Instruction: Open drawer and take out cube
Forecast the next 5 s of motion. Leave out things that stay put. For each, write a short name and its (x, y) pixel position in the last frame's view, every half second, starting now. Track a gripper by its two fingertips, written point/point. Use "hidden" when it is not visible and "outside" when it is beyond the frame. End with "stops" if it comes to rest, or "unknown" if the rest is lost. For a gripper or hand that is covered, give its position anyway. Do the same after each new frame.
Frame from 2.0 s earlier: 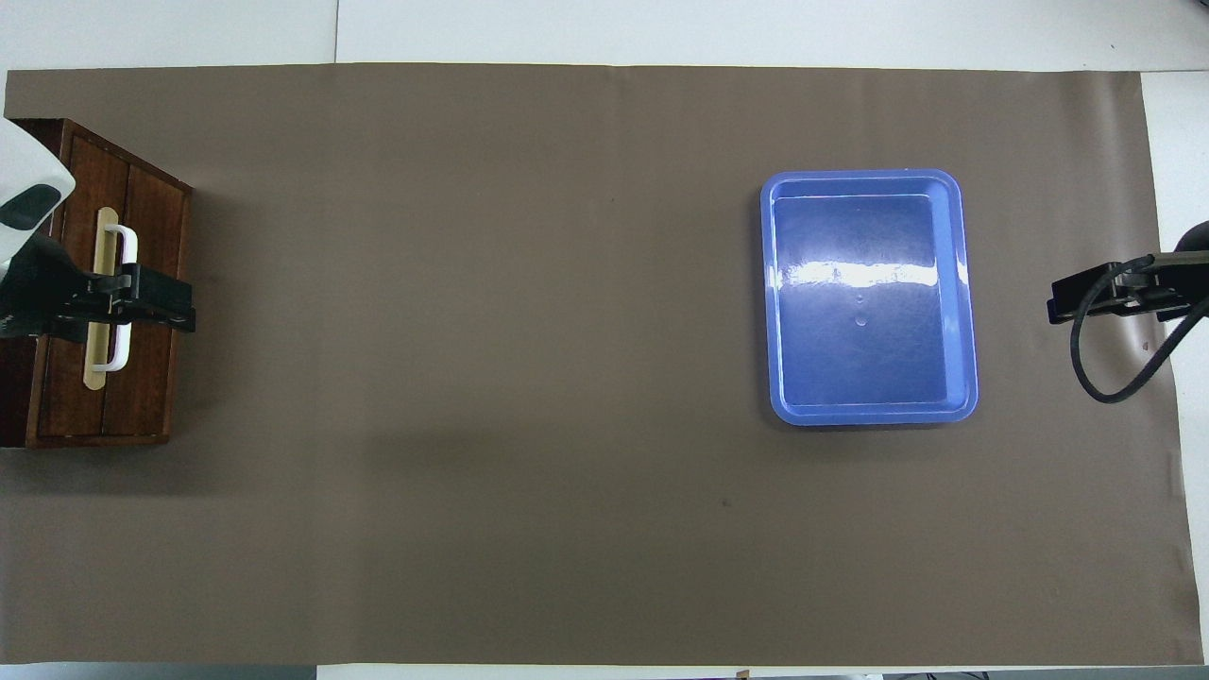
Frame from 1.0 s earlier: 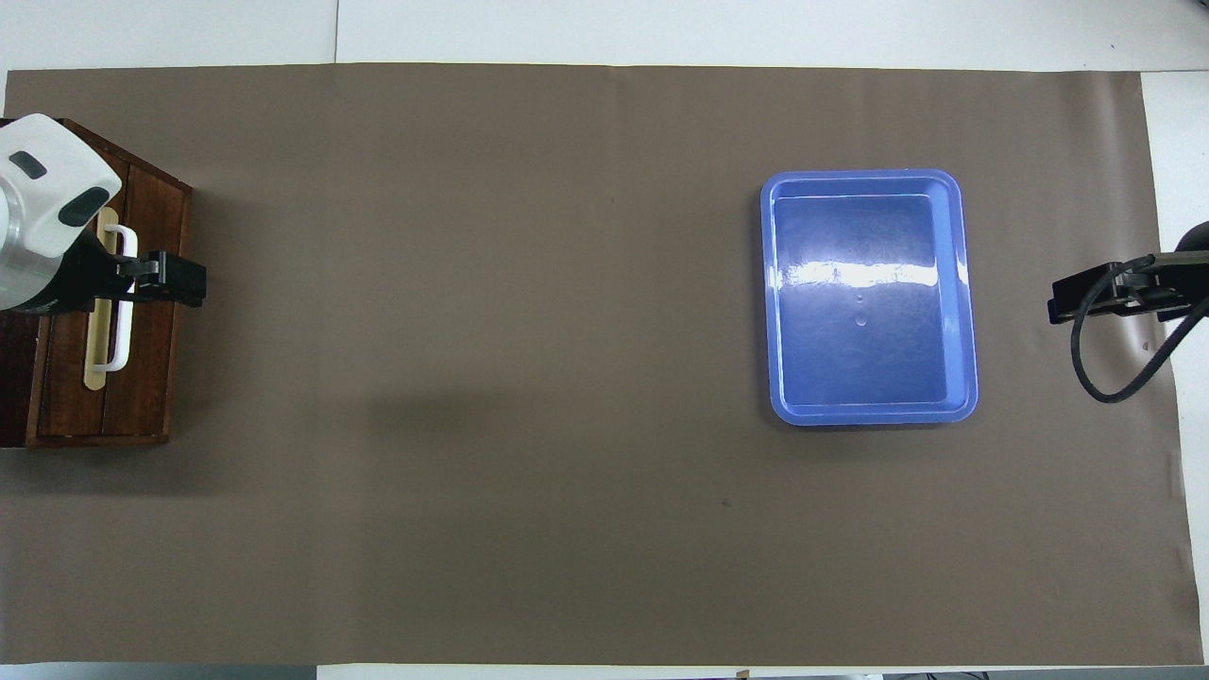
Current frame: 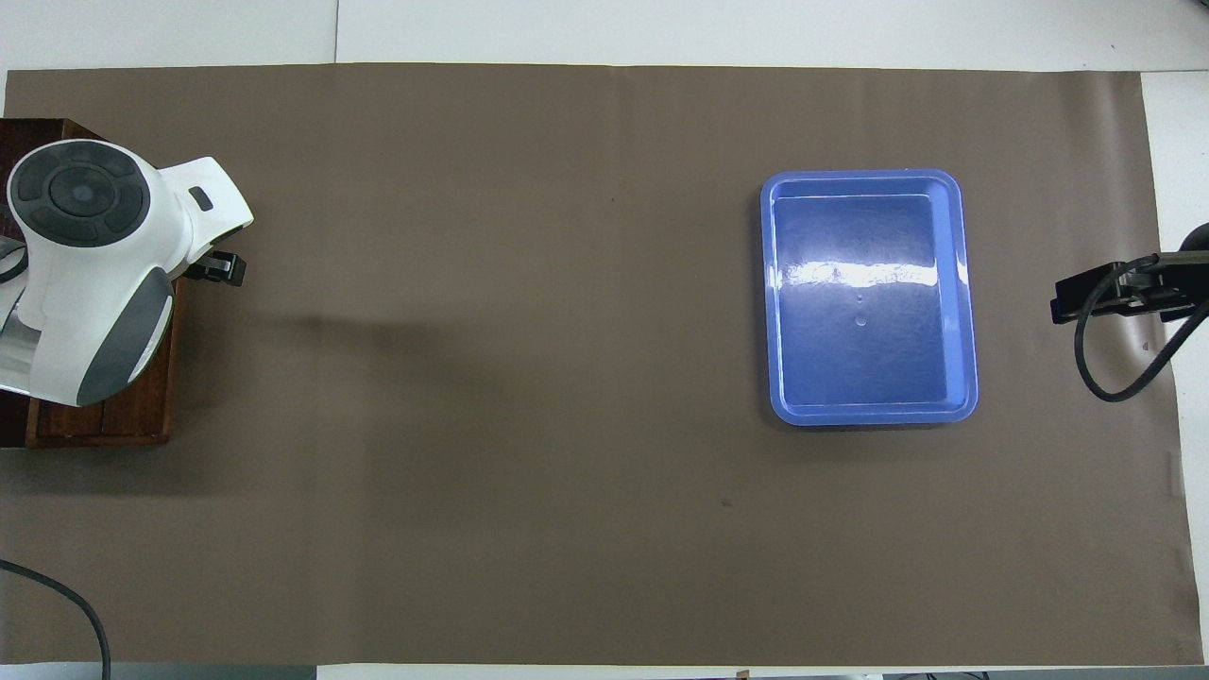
wooden drawer with white handle: (79, 293) (79, 293) (79, 293) (79, 293) (95, 293) (128, 293) (147, 293) stops
robot's left gripper: (212, 270)/(121, 250) (206, 279)/(121, 257) (206, 276)/(120, 256) (210, 271)/(124, 256) (252, 263)/(169, 256) (331, 268)/(251, 264) (344, 273)/(265, 270) (333, 262)/(249, 261) (273, 238)/(177, 260) (155, 194)/(91, 262) (126, 216)/(86, 291)
robot's right gripper: (1162, 307)/(1061, 309) (1162, 307)/(1061, 309) (1162, 307)/(1061, 309) (1162, 305)/(1061, 307) (1163, 300)/(1061, 302) (1163, 300)/(1061, 302) (1162, 299)/(1061, 301) (1163, 299)/(1061, 301) (1166, 299)/(1064, 300) (1138, 302)/(1044, 259) (993, 309)/(935, 236)

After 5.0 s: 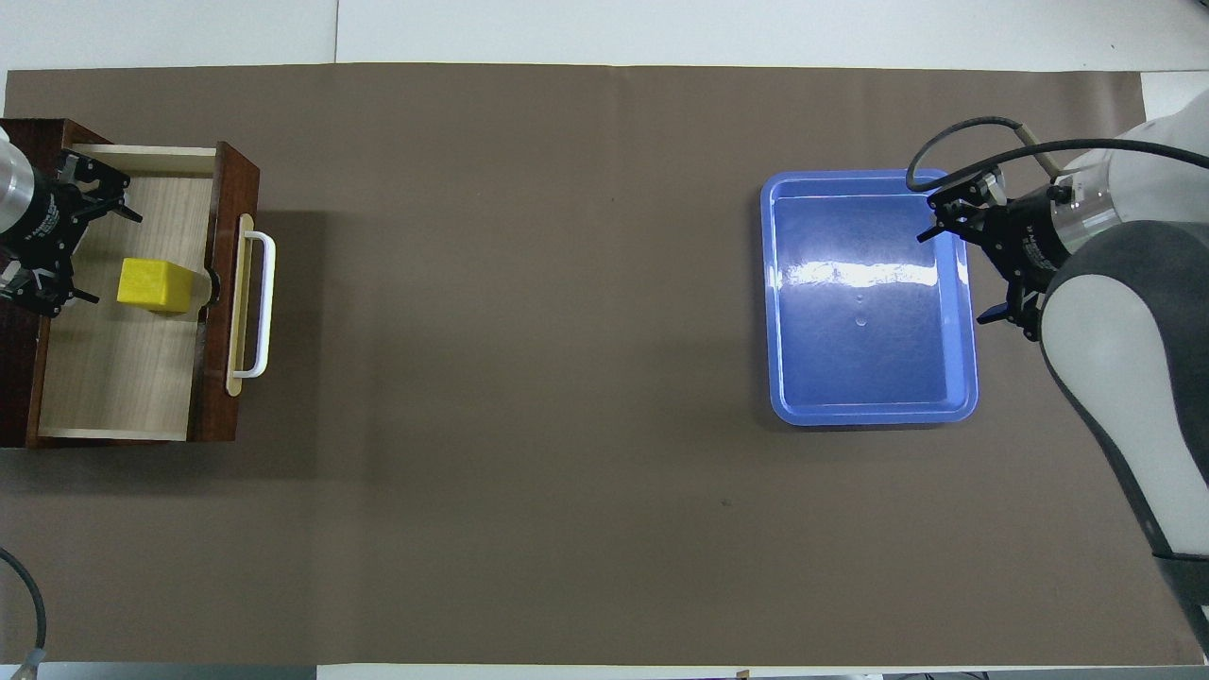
yellow cube: (155, 285) (155, 285) (155, 285) (158, 277) (171, 250) (309, 238) (435, 254) (503, 272) (529, 279) stops
robot's left gripper: (127, 218)/(88, 293) (147, 237)/(125, 312) (138, 243)/(126, 316) (150, 256)/(146, 300) (150, 224)/(144, 272) (302, 216)/(306, 267) (418, 221)/(429, 272) (477, 248)/(484, 296) (510, 256)/(517, 303) stops
robot's right gripper: (986, 309)/(930, 235) (867, 317)/(841, 232) (834, 320)/(813, 236) (817, 321)/(796, 239) (799, 314)/(778, 229) (732, 272)/(712, 187) (684, 265)/(664, 186) (645, 290)/(621, 212) (674, 288)/(647, 210) (635, 285)/(608, 208) (594, 308)/(568, 231)

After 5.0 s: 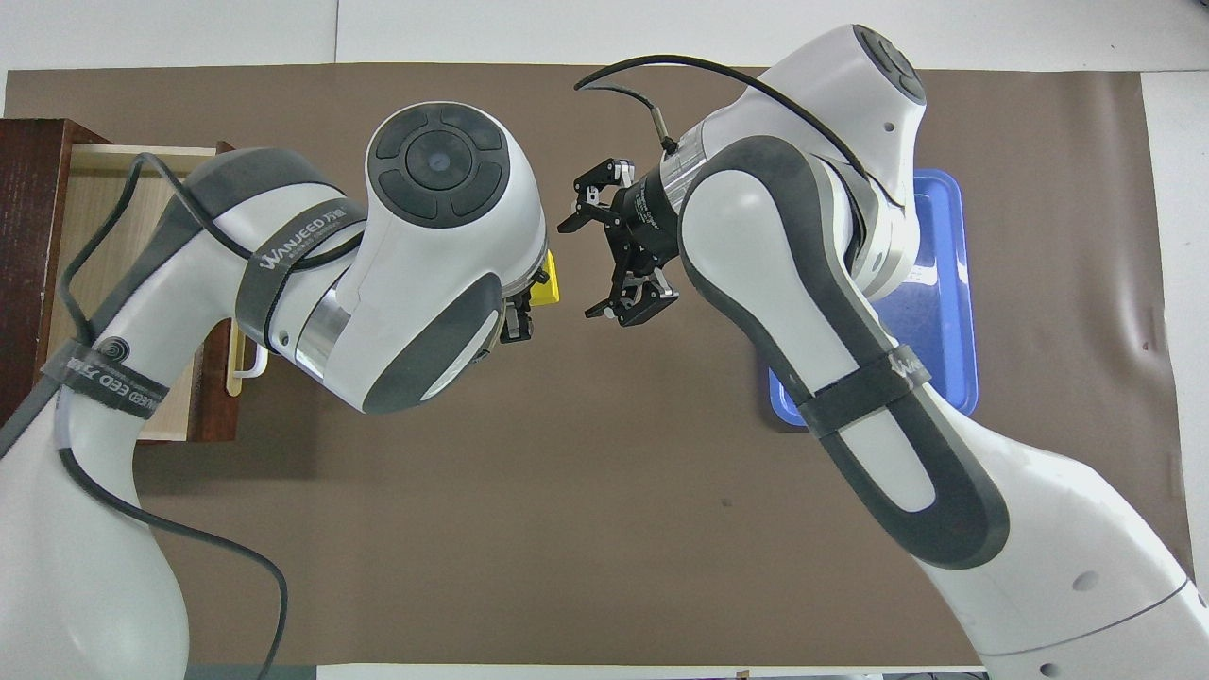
wooden drawer with white handle: (149, 293) (149, 293) (149, 293) (149, 293) (149, 293) (149, 293) (149, 293) (149, 293) (146, 293) (128, 292) (96, 291)
yellow cube: (531, 280) (528, 278) (527, 278) (524, 276) (522, 275) (532, 267) (645, 224) (792, 210) (862, 257) (870, 292) (867, 316)
robot's left gripper: (510, 256)/(518, 303) (504, 254)/(514, 301) (504, 256)/(514, 302) (501, 257)/(511, 303) (500, 257)/(511, 303) (484, 238)/(504, 316) (412, 220)/(433, 295) (312, 211)/(318, 284) (240, 207)/(231, 280) (173, 203)/(155, 276) (97, 200)/(70, 274)
robot's right gripper: (592, 308)/(566, 231) (565, 311)/(543, 233) (554, 313)/(535, 236) (541, 298)/(530, 252) (540, 298)/(530, 252) (549, 290)/(539, 245) (649, 243)/(642, 199) (816, 219)/(814, 177) (876, 290)/(873, 251) (878, 317)/(876, 279) (874, 339)/(869, 301)

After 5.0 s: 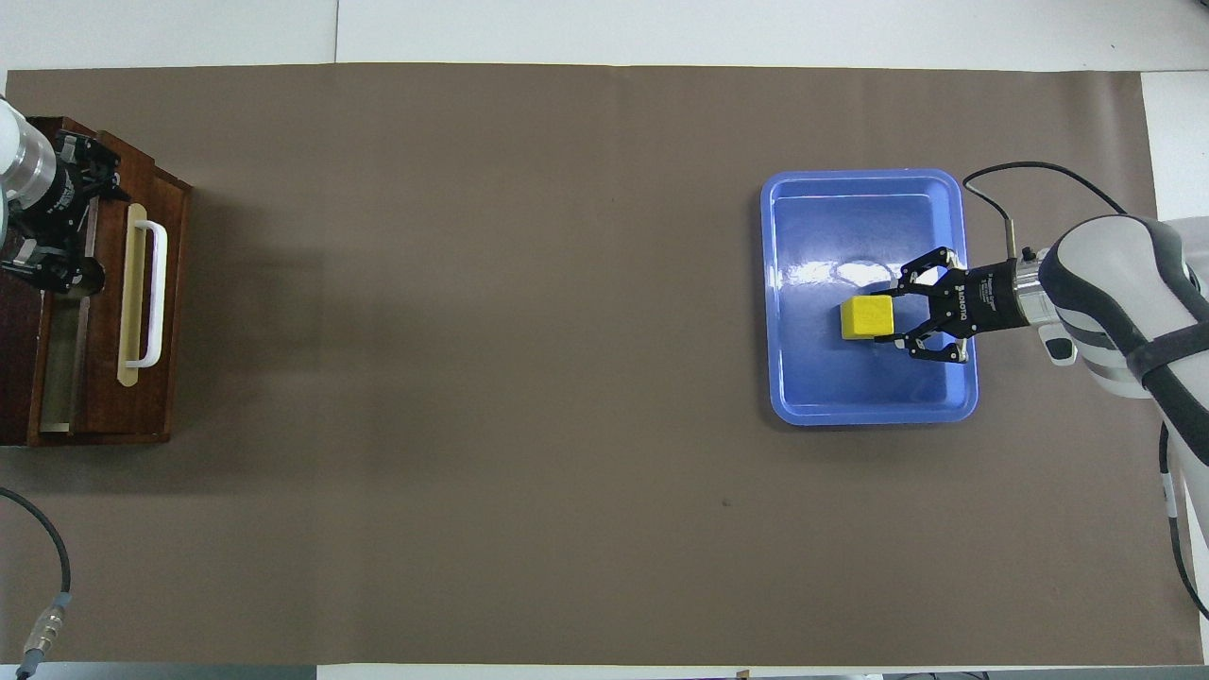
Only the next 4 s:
robot's left gripper: (97, 200)/(70, 274) (97, 202)/(68, 277) (107, 199)/(87, 277) (123, 224)/(110, 299) (95, 222)/(79, 298) (127, 212)/(82, 289) (177, 271)/(89, 319) (189, 316)/(89, 338) (195, 332)/(93, 343)
robot's right gripper: (874, 339)/(869, 301) (881, 341)/(874, 285) (955, 307)/(929, 233) (1100, 338)/(1025, 280) (1161, 334)/(1063, 315) (1149, 326)/(1047, 322) stops

